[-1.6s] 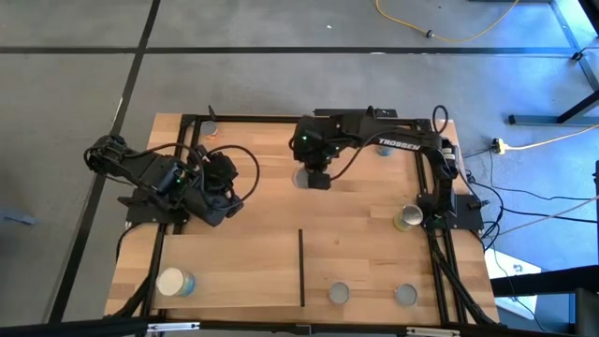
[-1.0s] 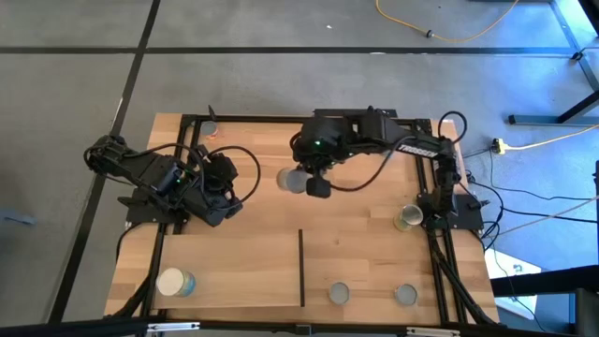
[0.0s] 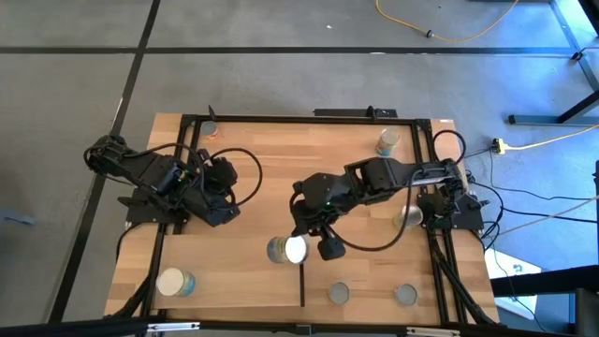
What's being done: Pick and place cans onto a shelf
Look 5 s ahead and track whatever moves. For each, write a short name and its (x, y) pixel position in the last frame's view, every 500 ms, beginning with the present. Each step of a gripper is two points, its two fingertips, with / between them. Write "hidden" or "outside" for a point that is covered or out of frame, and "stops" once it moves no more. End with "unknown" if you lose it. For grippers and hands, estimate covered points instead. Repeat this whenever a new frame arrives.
blue-labelled can: (287, 249) (286, 254) (287, 261) stops
robot's left gripper: (236, 182)/(236, 182) (236, 186)/(236, 186) (236, 187)/(236, 187) (236, 187)/(236, 187) (234, 191)/(234, 191) (234, 194)/(234, 194) (233, 196)/(233, 196) (245, 222)/(245, 222) (268, 251)/(268, 251) (281, 264)/(281, 264) (274, 257)/(274, 257)
robot's right gripper: (293, 237)/(293, 237) (290, 242)/(290, 242) (287, 247)/(287, 247) (280, 247)/(280, 246) (280, 247)/(280, 246) (279, 248)/(279, 245) (274, 243)/(273, 243) (287, 212)/(287, 212) (317, 190)/(317, 190) (319, 190)/(319, 190) (333, 217)/(333, 216)

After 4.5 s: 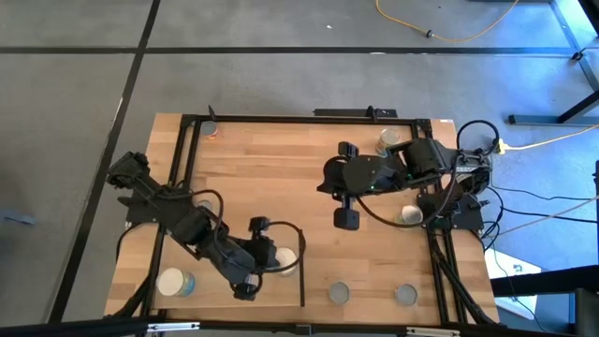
blue-labelled can: (285, 260) (285, 260) (285, 260) (284, 261) (269, 264) (256, 263) (255, 263) (256, 263) (253, 263) (246, 261) (233, 257)
robot's left gripper: (280, 264)/(280, 264) (276, 257)/(276, 257) (250, 251)/(250, 251) (239, 259)/(239, 259) (237, 262)/(237, 262) (237, 265)/(237, 265) (255, 272)/(255, 272) (274, 257)/(274, 257) (277, 266)/(277, 266) (267, 261)/(267, 261) (249, 257)/(249, 257)
robot's right gripper: (318, 190)/(318, 190) (333, 215)/(333, 215) (316, 243)/(316, 243) (301, 258)/(301, 258) (282, 271)/(282, 271) (274, 264)/(274, 264) (281, 250)/(281, 250) (295, 236)/(295, 236) stops

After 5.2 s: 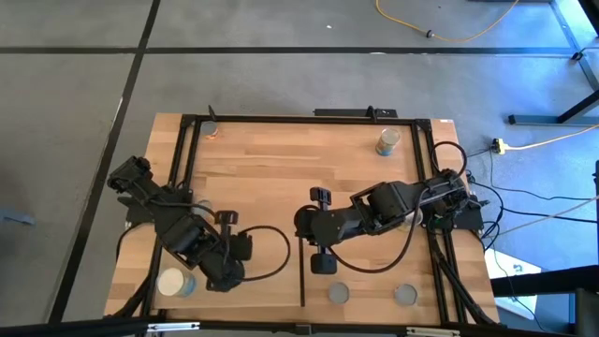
blue-labelled can: (226, 256) (219, 252) (207, 263) (203, 267) (201, 263) (197, 258) stops
robot's left gripper: (238, 252)/(238, 252) (234, 248)/(234, 248) (216, 282)/(216, 282) (216, 288)/(216, 288) (217, 276)/(217, 276) (212, 269)/(212, 269) (223, 262)/(223, 262) (231, 253)/(231, 253) (229, 253)/(229, 253) (226, 255)/(226, 255) (224, 258)/(224, 258)

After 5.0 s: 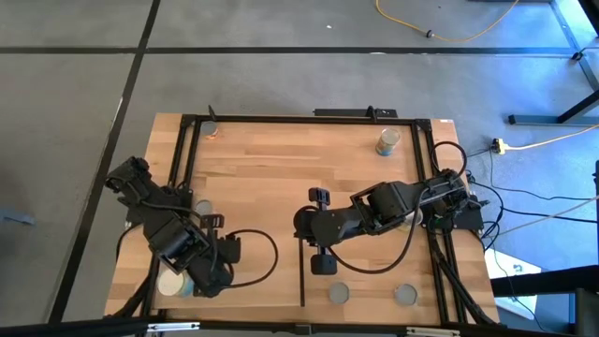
robot's left gripper: (224, 258)/(224, 258) (224, 258)/(224, 258) (221, 254)/(221, 254) (206, 249)/(206, 249) (211, 242)/(211, 242) (212, 227)/(212, 227) (212, 224)/(212, 224) (216, 216)/(216, 216) (218, 202)/(218, 202) (225, 182)/(225, 182) (227, 178)/(227, 178)
robot's right gripper: (296, 236)/(296, 236) (296, 236)/(296, 236) (296, 237)/(296, 236) (296, 237)/(296, 236) (298, 234)/(298, 234) (340, 228)/(340, 228) (356, 222)/(356, 222) (383, 196)/(383, 196) (400, 207)/(400, 207) (410, 217)/(413, 215) (403, 217)/(409, 215)

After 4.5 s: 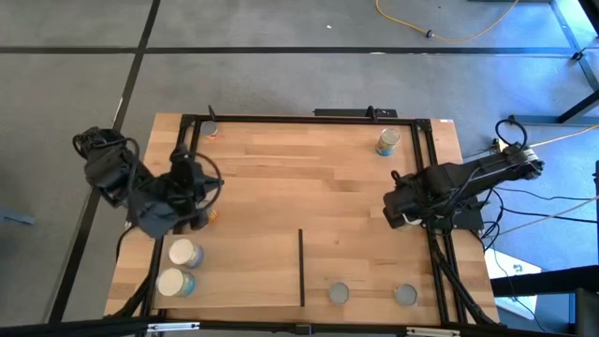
yellow-labelled can: (408, 218) (408, 218) (408, 218) (408, 216) (405, 210) (401, 204) hidden hidden hidden hidden hidden
robot's right gripper: (410, 217)/(413, 215) (403, 217)/(409, 215) (399, 220)/(405, 218) (403, 214)/(404, 214) (401, 214)/(401, 214) (388, 213)/(388, 213) (347, 199)/(347, 199) (308, 188)/(308, 188) (303, 198)/(303, 198) (300, 199)/(300, 199) (298, 203)/(298, 201)

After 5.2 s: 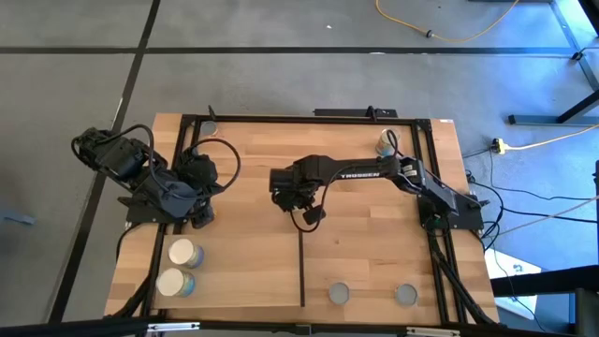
robot's left gripper: (225, 190)/(225, 190) (223, 195)/(223, 195) (227, 194)/(228, 197) (262, 192)/(261, 196) (286, 197)/(284, 201) (291, 205)/(289, 209) (295, 202)/(293, 205) (292, 199)/(291, 202) (292, 196)/(292, 196) (290, 190)/(290, 190) (287, 184)/(287, 184)
robot's right gripper: (298, 203)/(297, 201) (297, 195)/(297, 194) (318, 169)/(318, 168) (346, 143)/(346, 143) (364, 133)/(364, 133) stops

